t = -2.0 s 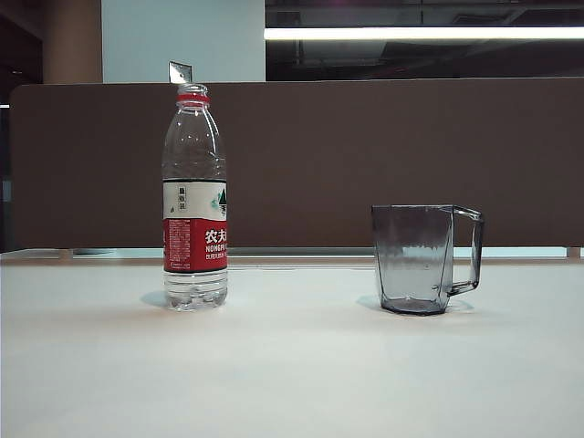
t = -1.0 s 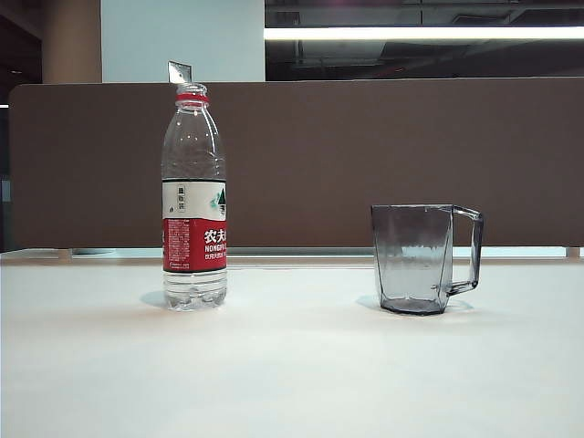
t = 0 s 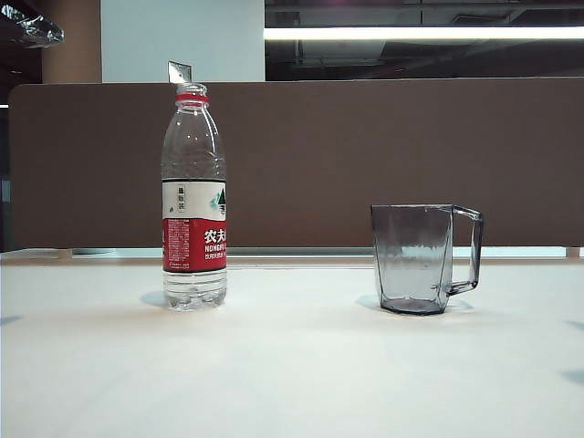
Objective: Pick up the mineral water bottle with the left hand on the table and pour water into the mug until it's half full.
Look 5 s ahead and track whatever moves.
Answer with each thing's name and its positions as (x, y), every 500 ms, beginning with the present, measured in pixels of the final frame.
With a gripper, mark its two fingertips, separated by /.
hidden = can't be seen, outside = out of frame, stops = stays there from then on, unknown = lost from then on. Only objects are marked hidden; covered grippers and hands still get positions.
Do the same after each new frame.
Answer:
clear water bottle with red label: (194, 199) (194, 199) (194, 199) (194, 199) (194, 199) (194, 199) (194, 199) (193, 199) (191, 199) (206, 194) (263, 176)
robot's left gripper: (49, 30)/(54, 28) (112, 52)/(117, 50) (115, 116)/(182, 94) (146, 164)/(210, 144) (135, 188)/(198, 171) (152, 197)/(214, 180) (171, 209)/(230, 194) (180, 221)/(239, 207) (190, 217)/(226, 209) (197, 215)/(222, 209) (263, 185)/(286, 188)

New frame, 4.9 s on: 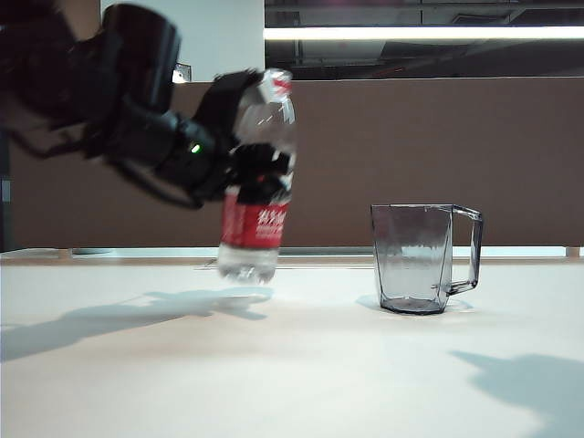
clear water bottle with red label: (261, 178) (284, 161) (312, 191) (326, 187) (334, 187) (335, 189) (336, 188) (337, 189) (338, 191) (338, 191) (332, 192)
robot's left gripper: (259, 193)/(282, 196) (285, 172)/(306, 178) (312, 199)/(329, 213) (328, 193)/(345, 207) (334, 195)/(347, 213) (336, 193)/(345, 215) (338, 186)/(344, 210) (340, 186)/(343, 211) (341, 185)/(342, 211) (343, 183)/(341, 210) (337, 183)/(335, 210)

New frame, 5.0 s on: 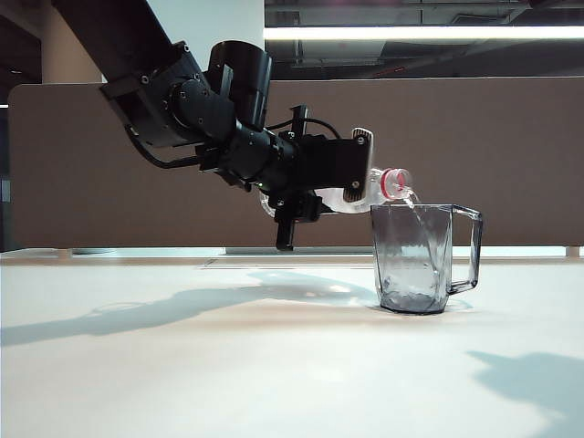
clear water bottle with red label: (331, 192) (327, 191) (327, 192) (327, 189) (327, 190) (327, 189) (329, 185) (318, 152) (245, 147) (188, 177) (175, 192)
robot's left gripper: (336, 183)/(334, 210) (332, 182)/(329, 209) (332, 182)/(329, 208) (332, 180)/(329, 206) (333, 180)/(329, 206) (333, 179)/(329, 206) (332, 180)/(336, 205) (317, 162)/(334, 174) (242, 154)/(264, 157) (192, 192)/(217, 189) (179, 212)/(205, 209)

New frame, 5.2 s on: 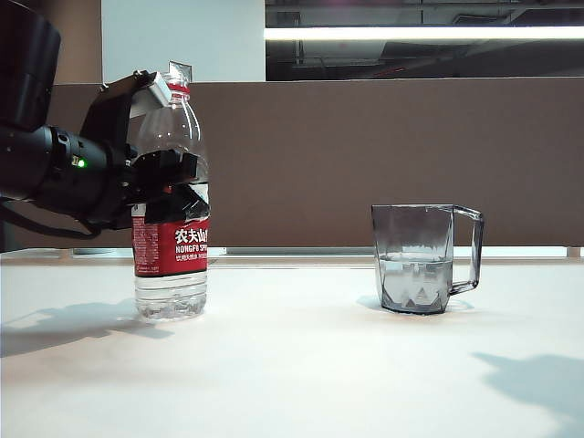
robot's left gripper: (179, 212)/(205, 209) (173, 213)/(210, 208) (161, 203)/(222, 193) (137, 189)/(201, 176) (86, 171)/(147, 156) (60, 141)/(64, 139) (44, 184)/(48, 183) (38, 209)/(42, 208) (41, 196)/(46, 195) (50, 123)/(54, 121) outside

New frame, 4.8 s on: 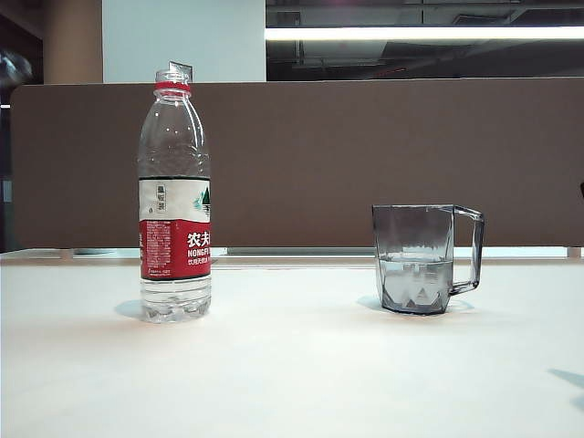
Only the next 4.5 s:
robot's left gripper: (10, 58)/(14, 56) outside outside outside stops

